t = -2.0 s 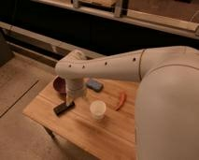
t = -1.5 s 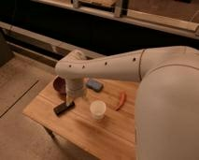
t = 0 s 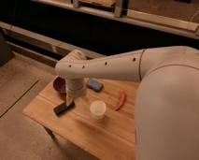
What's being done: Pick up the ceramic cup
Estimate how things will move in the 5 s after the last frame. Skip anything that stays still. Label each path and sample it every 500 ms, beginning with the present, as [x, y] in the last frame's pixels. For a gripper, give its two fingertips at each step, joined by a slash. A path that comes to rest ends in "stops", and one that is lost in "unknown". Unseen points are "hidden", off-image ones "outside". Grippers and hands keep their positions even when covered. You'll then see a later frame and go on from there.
robot's right gripper: [70, 106]/[90, 104] [70, 106]/[90, 104] [70, 106]/[90, 104] [70, 106]/[90, 104] [70, 106]/[90, 104] [70, 106]/[90, 104] [70, 106]/[90, 104] [70, 104]/[90, 101] [69, 105]/[90, 102] [71, 108]/[92, 106] [78, 109]/[99, 108]

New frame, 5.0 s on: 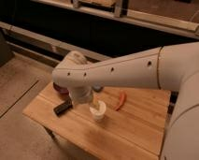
robot's right gripper: [78, 109]/[99, 108] [85, 109]/[105, 109] [88, 108]/[108, 108] [87, 100]/[106, 97] [82, 101]/[101, 99] [83, 100]/[102, 100] [81, 101]/[100, 102] [80, 104]/[98, 104] [80, 106]/[98, 106] [81, 106]/[98, 106] [84, 106]/[96, 106]

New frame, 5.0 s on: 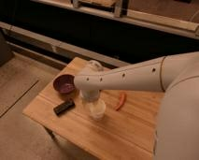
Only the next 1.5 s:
white ceramic cup: [98, 109] [99, 107] [100, 104] [101, 102]
robot's right gripper: [84, 106]/[96, 106] [86, 108]/[97, 108] [90, 110]/[97, 110] [93, 103]/[99, 103]

